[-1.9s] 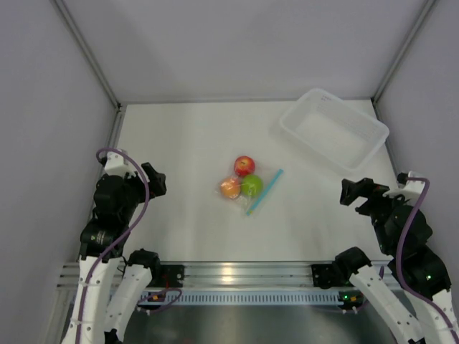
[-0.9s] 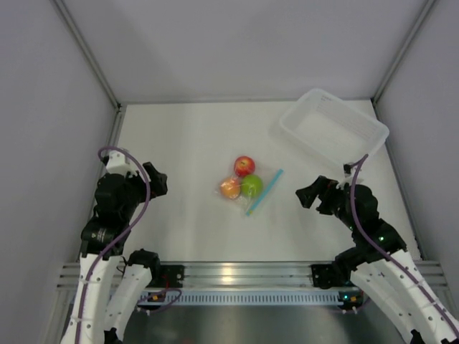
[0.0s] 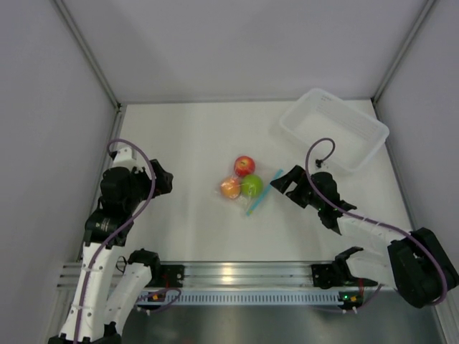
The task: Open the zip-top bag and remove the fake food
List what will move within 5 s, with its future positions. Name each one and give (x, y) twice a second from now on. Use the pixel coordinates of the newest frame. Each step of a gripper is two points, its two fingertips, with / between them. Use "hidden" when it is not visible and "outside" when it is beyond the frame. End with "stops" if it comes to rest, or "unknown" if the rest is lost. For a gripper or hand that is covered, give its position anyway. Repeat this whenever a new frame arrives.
clear zip-top bag with blue seal: (248, 186) (248, 186) (248, 186) (246, 185) (240, 180) (238, 169) (240, 192) (240, 196) (240, 198) (234, 192) (234, 193)
green apple: (252, 186) (252, 186) (250, 186) (249, 186) (244, 182) (241, 176) (243, 197) (245, 199) (246, 201) (244, 194) (244, 196)
red apple: (245, 166) (245, 166) (245, 166) (242, 166) (234, 164) (223, 160) (220, 190) (218, 194) (216, 197) (212, 195) (210, 197)
orange peach: (230, 188) (230, 188) (229, 187) (228, 188) (226, 191) hidden (242, 202) (240, 206) (238, 210) (235, 202) (235, 205)
robot's left gripper: (146, 181)/(171, 175) (148, 181)/(172, 175) (149, 181)/(173, 176) (149, 181)/(174, 176) (152, 181)/(176, 176) (182, 148)/(201, 151) (225, 157)/(233, 179) (234, 173)/(236, 184) (236, 181)/(236, 181) (231, 177)/(231, 177) (227, 179)/(227, 179)
robot's right gripper: (272, 182)/(286, 193) (264, 174)/(277, 184) (261, 176)/(272, 184) (263, 175)/(266, 177) (254, 166)/(255, 166) (232, 160)/(232, 160) (230, 183)/(230, 182) (233, 187)/(234, 186) (238, 186)/(238, 185) (256, 191)/(262, 180) (274, 196)/(285, 179)

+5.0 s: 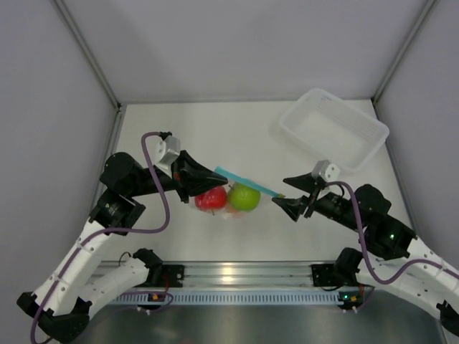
clear zip-top bag with blue seal: (234, 193) (224, 195) (222, 190) (229, 191) (244, 202) (245, 208) (247, 210) (248, 211) (250, 215) stops
green apple: (244, 196) (238, 199) (236, 192) (241, 191) (248, 201) (247, 209) (248, 209) (249, 209) (251, 213) (252, 214) (249, 216)
red apple: (210, 197) (204, 198) (202, 197) (213, 199) (235, 209) (235, 214) (237, 214) (239, 214) (242, 222) stops
orange peach: (235, 205) (223, 210) (225, 205) (239, 203) (262, 209) (263, 217) (266, 217) (267, 216) (271, 219) stops
robot's left gripper: (227, 179)/(227, 179) (228, 178)/(228, 178) (222, 173)/(222, 173) (222, 176)/(222, 176) (202, 170)/(217, 186) (222, 177)/(233, 199) (244, 180)/(248, 202) (247, 190)/(250, 208) (250, 197)/(252, 208) (255, 205)/(255, 205) (249, 208)/(249, 208)
robot's right gripper: (272, 197)/(283, 180) (258, 203)/(259, 200) (259, 195)/(259, 194) (260, 186)/(260, 186) (257, 194)/(258, 193) (256, 202)/(256, 201) (258, 201)/(259, 200) (259, 203)/(259, 202) (258, 205)/(259, 205) (261, 201)/(263, 196) (281, 204)/(286, 192)

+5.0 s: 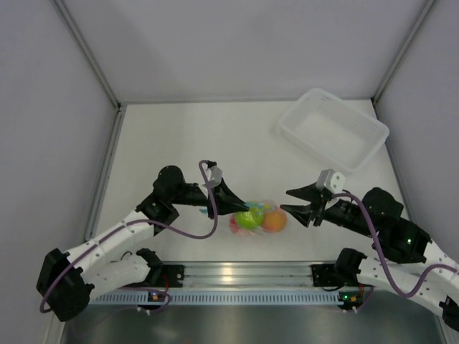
clear zip-top bag with blue seal: (250, 217) (248, 220) (247, 222) (247, 223) (247, 224) (248, 222) (249, 217) (253, 218) (256, 219) (258, 218) (265, 219)
green apple: (249, 216) (248, 218) (246, 221) (245, 222) (245, 223) (245, 221) (246, 216) (249, 217) (250, 218) (253, 217) (261, 217)
red apple: (242, 224) (240, 227) (238, 230) (237, 232) (237, 233) (238, 230) (242, 225) (250, 226) (253, 227) (254, 226) (263, 226)
orange peach: (274, 220) (272, 224) (271, 226) (271, 228) (271, 229) (271, 225) (273, 218) (275, 221) (276, 222) (279, 222) (288, 220)
robot's left gripper: (249, 208)/(249, 208) (246, 210)/(246, 210) (245, 211)/(245, 211) (245, 211)/(245, 211) (245, 211)/(245, 211) (245, 211)/(245, 211) (247, 200)/(246, 213) (251, 194)/(250, 211) (259, 200)/(258, 204) (259, 201)/(259, 202) (256, 205)/(256, 206)
robot's right gripper: (280, 204)/(285, 192) (266, 218)/(267, 205) (259, 215)/(260, 210) (262, 215)/(263, 204) (261, 214)/(262, 208) (260, 211)/(261, 210) (257, 202)/(257, 201) (255, 206)/(256, 206) (257, 206)/(257, 205) (259, 204)/(260, 203) (268, 201)/(268, 201)

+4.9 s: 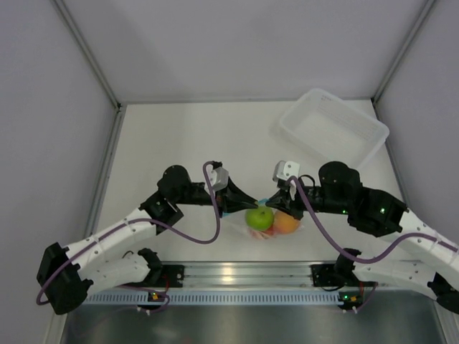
clear zip-top bag with blue seal: (264, 219) (269, 219) (245, 223) (252, 225) (255, 231) (257, 235) (260, 233) (266, 223) (275, 221) (277, 226) (276, 231)
green apple: (260, 217) (266, 218) (250, 224) (253, 226) (256, 231) (257, 234) (259, 230) (265, 221) (274, 219) (276, 224) (275, 228)
red apple: (262, 226) (267, 226) (236, 238) (239, 239) (240, 242) (243, 244) (245, 239) (252, 226) (261, 222) (264, 228) (264, 234)
orange peach: (286, 221) (292, 216) (259, 216) (267, 223) (273, 232) (276, 239) (279, 239) (285, 231) (294, 229) (296, 233) (295, 237)
robot's left gripper: (257, 204)/(257, 204) (247, 214)/(247, 215) (243, 222)/(243, 222) (247, 221)/(247, 221) (247, 224)/(247, 224) (248, 223)/(248, 223) (248, 218)/(248, 219) (241, 206)/(241, 206) (236, 203)/(236, 204) (232, 196)/(239, 216) (251, 186)/(258, 208)
robot's right gripper: (266, 203)/(266, 202) (280, 200)/(280, 200) (289, 200)/(290, 199) (271, 218)/(280, 197) (269, 221)/(280, 191) (263, 237)/(267, 209) (267, 223)/(267, 222) (273, 211)/(273, 211) (285, 212)/(285, 211) (285, 215)/(285, 214) (280, 221)/(280, 221)

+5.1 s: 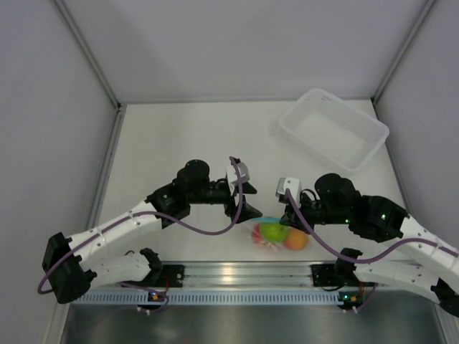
clear zip-top bag with blue seal: (276, 231) (276, 233) (276, 233) (276, 233) (277, 234) (271, 220) (259, 201) (247, 186) (247, 188) (249, 192) (249, 193)
green apple: (274, 229) (273, 231) (274, 230) (274, 230) (276, 233) (271, 221) (259, 201) (247, 182) (250, 186) (253, 192) (251, 194)
red apple: (264, 235) (263, 236) (263, 236) (264, 236) (266, 240) (259, 219) (250, 205) (246, 206) (240, 207) (237, 210) (234, 212)
orange peach: (295, 238) (294, 239) (294, 239) (295, 239) (299, 239) (289, 226) (269, 200) (245, 173) (243, 176) (243, 185) (244, 187)
robot's left gripper: (257, 192)/(262, 214) (258, 194)/(263, 214) (261, 205)/(263, 223) (259, 199)/(262, 219) (261, 202)/(264, 220) (265, 212)/(265, 212) (246, 180)/(246, 180) (240, 184)/(240, 184) (241, 185)/(241, 185) (230, 187)/(230, 187) (235, 187)/(235, 187)
robot's right gripper: (280, 221)/(280, 221) (280, 222)/(280, 222) (280, 222)/(280, 222) (280, 222)/(280, 222) (281, 223)/(281, 222) (282, 218)/(282, 217) (269, 193)/(292, 180) (245, 185)/(265, 185) (264, 179)/(265, 179) (276, 181)/(277, 181) (270, 176)/(276, 175)

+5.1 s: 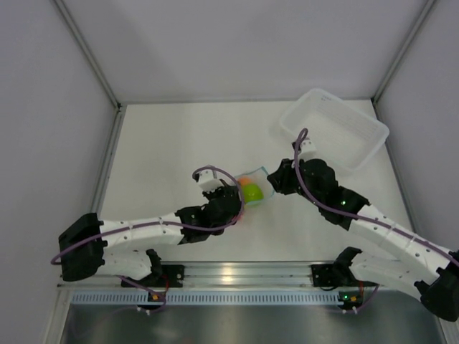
green apple: (251, 194) (250, 194) (249, 196) (249, 198) (249, 199) (256, 194) (278, 176) (312, 141) (323, 124) (319, 131) hidden
red apple: (234, 212) (233, 212) hidden hidden hidden hidden hidden hidden (229, 212) (232, 201) (234, 200)
orange peach: (244, 187) (244, 187) (241, 186) (239, 185) (239, 185) (236, 185) (231, 185) (234, 187) (244, 190) (249, 188) (249, 185)
robot's left gripper: (236, 187)/(236, 187) (239, 187)/(239, 187) (240, 189)/(240, 189) (239, 191)/(239, 191) (239, 194)/(239, 194) (239, 195)/(239, 195) (236, 196)/(236, 196) (234, 194)/(234, 194) (237, 191)/(237, 191) (231, 183)/(231, 183) (233, 182)/(233, 182)
robot's right gripper: (268, 176)/(273, 175) (251, 187)/(264, 184) (242, 195)/(261, 190) (240, 200)/(261, 195) (243, 200)/(259, 196) (248, 196)/(264, 192) (267, 179)/(285, 173) (325, 140)/(343, 145) (320, 117)/(336, 122) (314, 118)/(337, 125) (293, 128)/(305, 133)

